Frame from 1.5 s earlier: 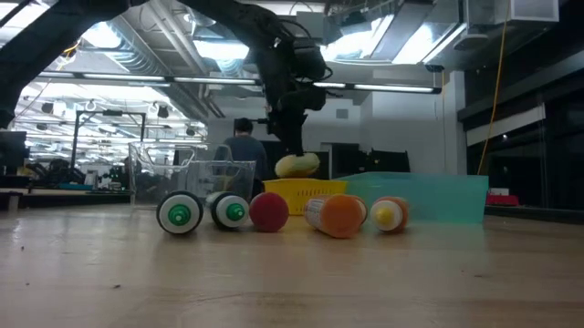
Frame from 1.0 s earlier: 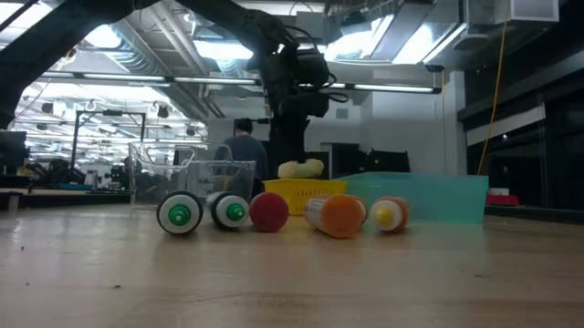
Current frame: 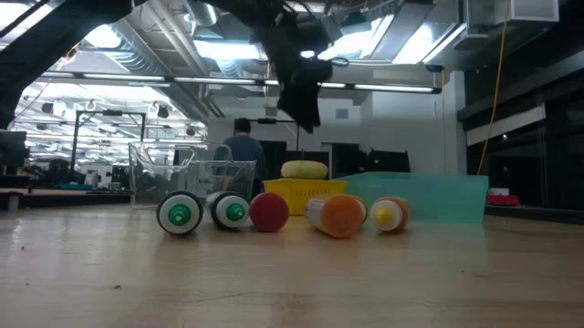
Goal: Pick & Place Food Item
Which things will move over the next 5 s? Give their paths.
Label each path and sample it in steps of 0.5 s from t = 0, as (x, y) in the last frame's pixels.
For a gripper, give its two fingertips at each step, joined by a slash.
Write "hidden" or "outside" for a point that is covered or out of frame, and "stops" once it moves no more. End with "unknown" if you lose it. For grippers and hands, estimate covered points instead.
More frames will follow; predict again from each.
green squeeze bottle: (180, 212) (180, 212) (180, 212) (180, 212) (180, 212) (180, 212) (180, 212) (182, 212) (186, 212) (201, 126) (211, 100)
robot's left gripper: (311, 130)/(317, 126) (300, 97)/(315, 91) (314, 66)/(339, 57) (257, 73)/(299, 63) (235, 158)/(279, 148) (167, 158)/(220, 158) (158, 173)/(213, 179) (150, 203)/(207, 211) (161, 226)/(197, 232) (182, 163)/(212, 165) (199, 47)/(214, 46)

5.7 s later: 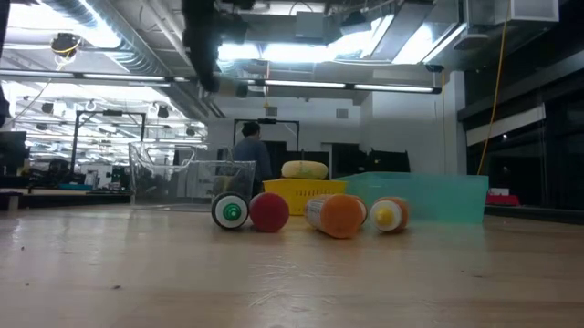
green squeeze bottle: (222, 86) (222, 124) (223, 163) (217, 192) (215, 197) stops
green squeeze bottle: (230, 210) (230, 210) (230, 210) (230, 210) (230, 210) (230, 210) (230, 210) (230, 210) (230, 210) (222, 209) (214, 209)
robot's left gripper: (208, 91)/(208, 91) (215, 147)/(211, 147) (215, 167)/(210, 168) (213, 168)/(206, 170) (221, 169)/(219, 170) (254, 147)/(253, 138) (257, 125)/(238, 119) (249, 148)/(211, 147) (248, 177)/(214, 176) (228, 231)/(189, 230) (212, 224)/(176, 221)

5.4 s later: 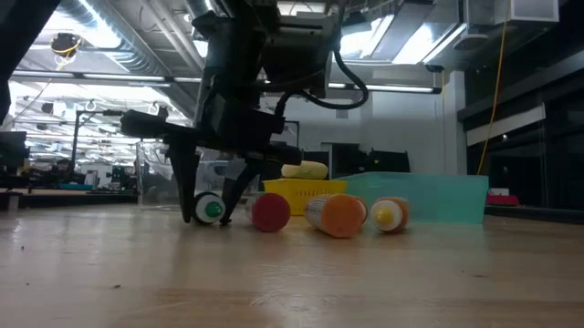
green squeeze bottle: (208, 208) (227, 198) (274, 166) (306, 136) (291, 118) (240, 100) (215, 105) (214, 125) (217, 138) (214, 157) (214, 177)
red squeeze bottle: (267, 211) (285, 212) (283, 211) (275, 210) stops
robot's left gripper: (218, 223)/(188, 221) (236, 220)/(214, 221) (314, 155)/(322, 150) (320, 137)/(335, 132) (284, 113)/(297, 109) (254, 92)/(266, 91) (211, 95)/(223, 96) (208, 133)/(221, 129) (209, 143)/(218, 136) (208, 157)/(217, 150) (208, 160)/(221, 150)

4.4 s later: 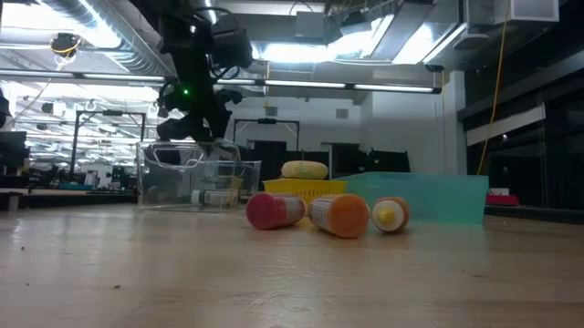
green squeeze bottle: (214, 152) (214, 172) (205, 195) stops
robot's left gripper: (209, 153)/(218, 146) (206, 162)/(218, 153) (223, 151)/(235, 138) (274, 85)/(289, 74) (271, 29)/(281, 28) (270, 5)/outside (301, 64)/(308, 48) (305, 103)/(330, 89) (272, 159)/(303, 155) (289, 166)/(316, 162) (287, 193)/(316, 189)

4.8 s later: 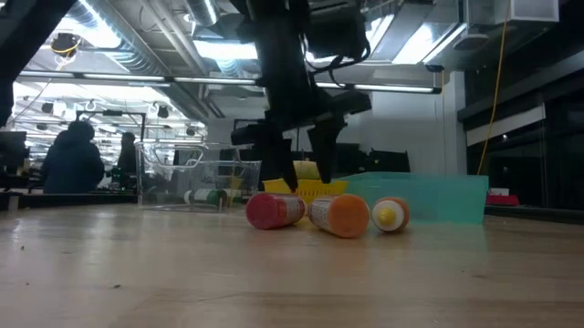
red squeeze bottle: (276, 210) (276, 210) (272, 210) (300, 166) (295, 105) (247, 114) (214, 130) (207, 158) (205, 184) (203, 190) (202, 195)
robot's left gripper: (295, 190)/(324, 185) (279, 201)/(308, 199) (282, 213)/(307, 213) (315, 179)/(330, 176) (291, 85)/(303, 81) (221, 111)/(231, 106) (196, 119)/(206, 116) (185, 146)/(196, 144) (185, 167)/(204, 160) (205, 118)/(227, 107) (203, 85)/(214, 83)

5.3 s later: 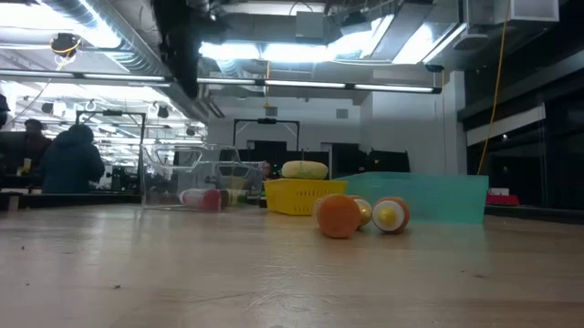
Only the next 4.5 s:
robot's left gripper: (193, 98)/(194, 98) (181, 139)/(181, 139) (191, 176)/(191, 176) (192, 189)/(192, 189) (223, 187)/(223, 187) (263, 126)/(263, 126) outside (328, 65)/(352, 36) (332, 160)/(365, 135) (290, 68)/(316, 47)

